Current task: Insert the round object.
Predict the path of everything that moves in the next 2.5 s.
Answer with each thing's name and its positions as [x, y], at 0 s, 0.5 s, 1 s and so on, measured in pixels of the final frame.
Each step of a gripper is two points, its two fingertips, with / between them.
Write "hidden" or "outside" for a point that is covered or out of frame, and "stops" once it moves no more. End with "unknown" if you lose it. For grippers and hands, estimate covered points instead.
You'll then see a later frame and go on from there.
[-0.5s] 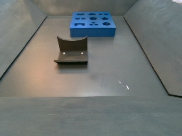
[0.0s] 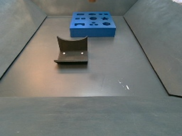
brown cylinder peg: [92, 1] [91, 6] [93, 8] [93, 11] [93, 14] [93, 16]
robot gripper: outside [86, 1]/[96, 1] [88, 4]/[97, 4] [89, 7]/[98, 8] [89, 12]/[98, 12] [89, 15]/[98, 15]

